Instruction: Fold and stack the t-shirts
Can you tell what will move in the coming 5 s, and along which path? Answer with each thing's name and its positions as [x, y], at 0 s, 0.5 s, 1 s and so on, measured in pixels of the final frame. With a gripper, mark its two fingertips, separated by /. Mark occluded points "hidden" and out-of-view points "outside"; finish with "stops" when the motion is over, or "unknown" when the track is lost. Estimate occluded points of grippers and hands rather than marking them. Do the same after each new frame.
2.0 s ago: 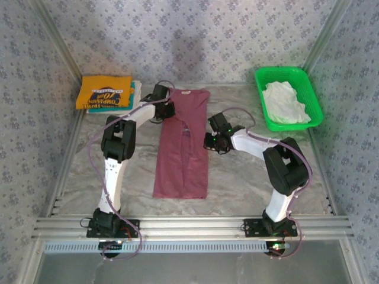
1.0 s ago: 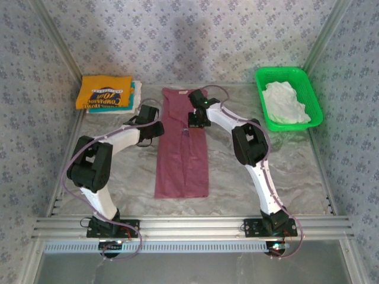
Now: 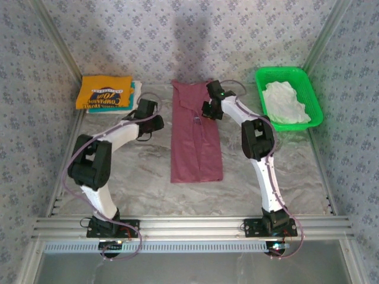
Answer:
maroon t-shirt: [195, 133] [195, 133] [195, 133] [195, 133] [195, 133] [195, 133] [194, 134] [192, 134] [191, 133] [191, 130] [191, 125]
robot's left gripper: [155, 124]/[160, 123] [159, 154]/[165, 152] [171, 179]/[176, 177] [168, 180]/[174, 179] [172, 177]/[176, 176] [173, 177]/[173, 177] [171, 177]/[171, 177] [165, 181]/[165, 181] [163, 185]/[163, 185] [166, 151]/[166, 151] [166, 135]/[166, 135]
robot's right gripper: [205, 115]/[207, 116] [206, 138]/[214, 139] [210, 157]/[218, 158] [213, 158]/[221, 159] [214, 162]/[223, 163] [217, 171]/[225, 173] [216, 177]/[217, 177] [211, 180]/[212, 180] [217, 189]/[218, 189] [213, 155]/[213, 155] [211, 135]/[211, 135]

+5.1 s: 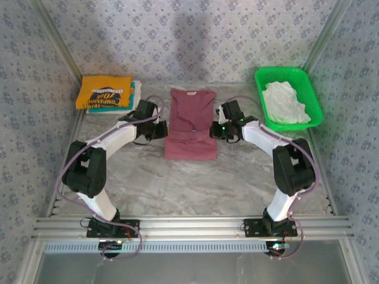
maroon t-shirt: [191, 125] [191, 124] [191, 123] [191, 123] [191, 122] [191, 122] [191, 122] [191, 122] [189, 127] [188, 134] [187, 136]
robot's left gripper: [166, 133]/[166, 133] [167, 131]/[167, 131] [163, 114]/[169, 112] [163, 133]/[168, 132] [171, 131]/[174, 130] [164, 110]/[168, 109] [174, 136]/[177, 136] [169, 145]/[172, 145] [181, 143]/[183, 143] [177, 156]/[180, 156] [161, 161]/[166, 159]
robot's right gripper: [211, 134]/[211, 134] [210, 131]/[210, 131] [209, 114]/[213, 115] [204, 134]/[208, 134] [201, 132]/[204, 133] [204, 115]/[208, 116] [198, 144]/[202, 145] [200, 150]/[204, 151] [194, 148]/[198, 148] [197, 159]/[201, 159] [204, 156]/[210, 156]

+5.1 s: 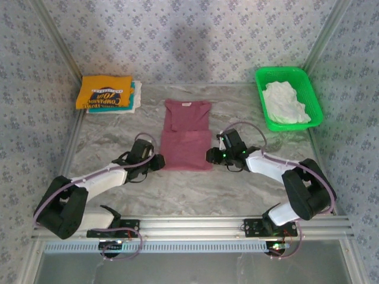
maroon t-shirt: [187, 136] [187, 136] [187, 136] [187, 135] [185, 147] [184, 155] [183, 150] [182, 144] [181, 140] stops
robot's left gripper: [157, 163]/[163, 161] [158, 168]/[161, 167] [163, 165]/[163, 165] [162, 166]/[162, 166] [159, 186]/[159, 186] [157, 170]/[157, 170] [152, 145]/[152, 145] [149, 126]/[156, 124] [155, 116]/[163, 115] [158, 137]/[166, 136] [161, 135]/[168, 134]
robot's right gripper: [207, 157]/[213, 158] [209, 160]/[215, 161] [206, 164]/[213, 165] [209, 164]/[210, 164] [212, 186]/[212, 186] [213, 170]/[213, 170] [208, 140]/[208, 140] [202, 121]/[207, 122] [196, 118]/[201, 119] [192, 135]/[195, 135] [188, 137]/[192, 138]

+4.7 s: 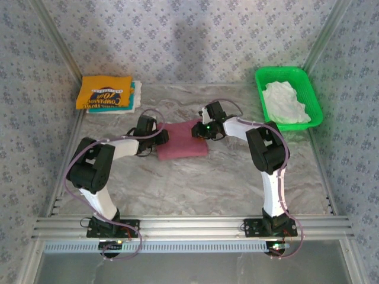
maroon t-shirt: [182, 140] [182, 140] [182, 141] [182, 141] [180, 140] [173, 135] [169, 120] [154, 99] [138, 82] [124, 77] [115, 84]
robot's left gripper: [158, 137]/[166, 135] [162, 148]/[167, 146] [153, 150]/[160, 147] [155, 145]/[168, 142] [159, 143]/[162, 143] [152, 136]/[152, 136] [154, 109]/[154, 109] [142, 89]/[142, 89] [128, 67]/[129, 67] [113, 68]/[113, 68] [92, 77]/[98, 76]
robot's right gripper: [192, 135]/[196, 135] [187, 145]/[191, 145] [190, 144]/[195, 145] [193, 137]/[198, 138] [198, 136]/[204, 137] [201, 134]/[207, 135] [202, 132]/[208, 133] [196, 131]/[206, 132] [193, 129]/[204, 129] stops

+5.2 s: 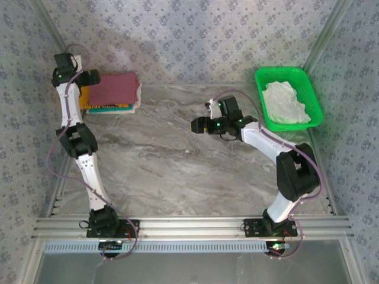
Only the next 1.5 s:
robot's left gripper: [76, 80]/[95, 77] [78, 87]/[100, 81] [99, 140]/[121, 134] [102, 140]/[122, 136]
robot's right gripper: [191, 127]/[202, 128] [209, 120]/[226, 118] [256, 135]/[278, 139] [262, 139]/[283, 143]

